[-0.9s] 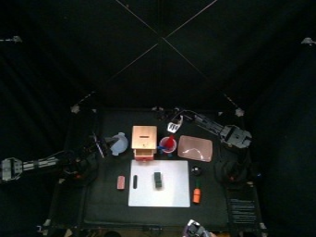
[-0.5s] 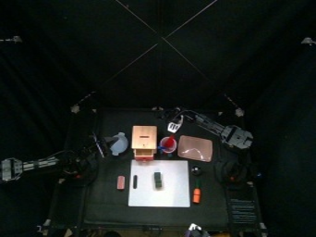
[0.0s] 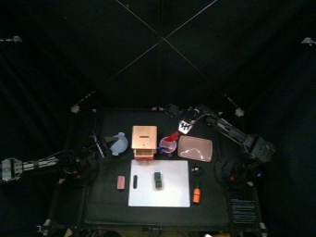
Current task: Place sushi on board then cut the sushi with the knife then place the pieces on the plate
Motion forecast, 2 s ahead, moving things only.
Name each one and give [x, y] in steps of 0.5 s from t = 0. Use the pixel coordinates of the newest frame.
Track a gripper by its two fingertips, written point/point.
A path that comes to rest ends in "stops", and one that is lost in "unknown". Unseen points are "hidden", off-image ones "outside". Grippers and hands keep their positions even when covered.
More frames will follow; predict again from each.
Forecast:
red plastic knife: [172, 137] [169, 143] [167, 149] [157, 164] [155, 167]
robot's left gripper: [118, 140]/[118, 140] [120, 140]/[120, 140] [121, 144]/[121, 144] [128, 151]/[128, 161] [135, 165]/[133, 176]
robot's right gripper: [180, 131]/[180, 130] [179, 138]/[179, 138] [178, 150]/[178, 149] [169, 166]/[169, 165] [165, 169]/[165, 168]

